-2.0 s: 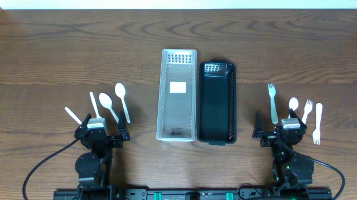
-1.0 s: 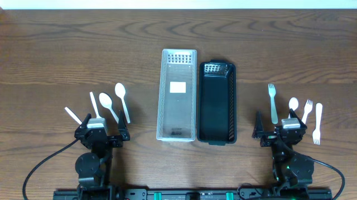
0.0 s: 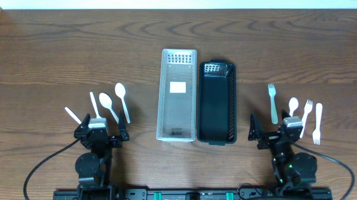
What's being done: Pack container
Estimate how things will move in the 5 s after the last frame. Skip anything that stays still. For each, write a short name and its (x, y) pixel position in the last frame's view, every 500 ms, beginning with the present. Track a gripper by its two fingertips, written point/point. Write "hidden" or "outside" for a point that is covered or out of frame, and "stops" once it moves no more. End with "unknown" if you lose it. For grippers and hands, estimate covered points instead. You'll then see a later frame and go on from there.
black plastic basket: (217, 102) (217, 102) (217, 102) (217, 102) (211, 102) stops
robot's left gripper: (90, 115)/(119, 113) (99, 122)/(126, 120) (95, 119)/(124, 113) (102, 118)/(128, 111) stops
robot's right gripper: (253, 113)/(281, 110) (264, 101)/(296, 104) (264, 104)/(264, 104) (237, 109)/(237, 109) (229, 102)/(229, 102) (253, 73)/(284, 72) (257, 79)/(284, 79) (255, 86)/(280, 87) (256, 90)/(281, 92) (260, 90)/(277, 91) (264, 90)/(273, 91)

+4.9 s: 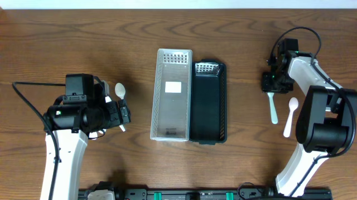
mint green plastic fork: (272, 103) (270, 103) (263, 103) (227, 91) (205, 101) (205, 103) stops
robot's right gripper: (264, 90)/(273, 91) (266, 90)/(271, 90) (269, 85)/(274, 86) (225, 64)/(231, 64) (197, 85)/(206, 84) (233, 57)/(254, 60) (293, 85)/(318, 100) (278, 99)/(301, 111) (279, 99)/(298, 109) (283, 101)/(293, 106) (284, 102)/(292, 106)

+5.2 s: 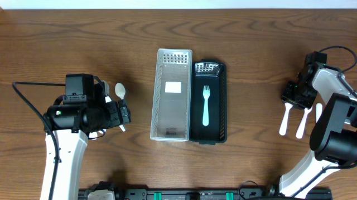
white plastic spoon with wide handle: (287, 116) (275, 109) (228, 95) (223, 99) (218, 103) (214, 106) stops
white plastic fork: (305, 119) (305, 119) (305, 119) (305, 119) (305, 119) (305, 119) (305, 119) (305, 119) (303, 118) (301, 117) (298, 115)
robot's right gripper: (284, 102)/(292, 105) (282, 88)/(289, 92) (222, 79)/(230, 79) (204, 91)/(212, 91) (216, 63)/(232, 64) (304, 69)/(331, 83) (297, 93)/(321, 106) (292, 96)/(315, 107) (293, 100)/(311, 109) (298, 104)/(306, 107) (299, 104)/(304, 106)

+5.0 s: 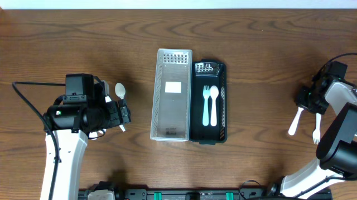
white plastic fork: (298, 116) (290, 101) (223, 92) (208, 103) stops
white plastic fork: (317, 124) (317, 124) (317, 124) (317, 124) (317, 124) (317, 124) (317, 124) (317, 124) (316, 123) (312, 120) (311, 118)
robot's right gripper: (299, 103)/(304, 106) (291, 88)/(296, 90) (219, 72)/(225, 73) (201, 85)/(214, 85) (296, 65)/(323, 81) (315, 106)/(342, 122) (303, 114)/(328, 127) (299, 116)/(323, 129) (305, 119)/(317, 125) (309, 120)/(314, 123) (310, 120)/(313, 122)

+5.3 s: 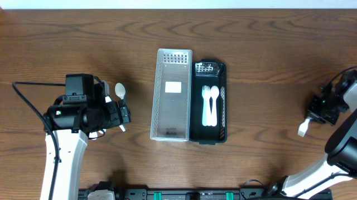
white plastic fork: (310, 117) (259, 83) (217, 72) (210, 91) (210, 96) stops
robot's left gripper: (102, 120)/(128, 113) (102, 120)/(128, 113) (102, 120)/(128, 113) (102, 120)/(128, 113) (101, 122)/(128, 115) (96, 96)/(123, 86) (111, 102)/(134, 92) (119, 104)/(141, 96) (122, 103)/(137, 97) (124, 103)/(134, 99) (127, 102)/(130, 101)
robot's right gripper: (305, 116)/(307, 118) (268, 60)/(271, 60) (211, 73)/(214, 73) (208, 93)/(212, 93) (199, 65)/(226, 66) (263, 52)/(294, 60) (258, 68)/(289, 74) stops

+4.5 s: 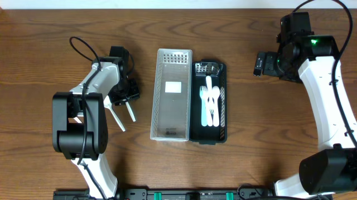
white plastic spoon with thin handle: (126, 102) (129, 101) (128, 102) (147, 103) (166, 104) (169, 107) stops
robot's left gripper: (124, 103)/(134, 99) (127, 102)/(130, 101) (127, 103)/(128, 103) (146, 81)/(146, 81) (169, 95)/(171, 96) (155, 94)/(172, 96) (83, 95)/(111, 83) (99, 112)/(122, 100) (103, 114)/(126, 103) (106, 113)/(124, 105) (113, 111)/(117, 109)

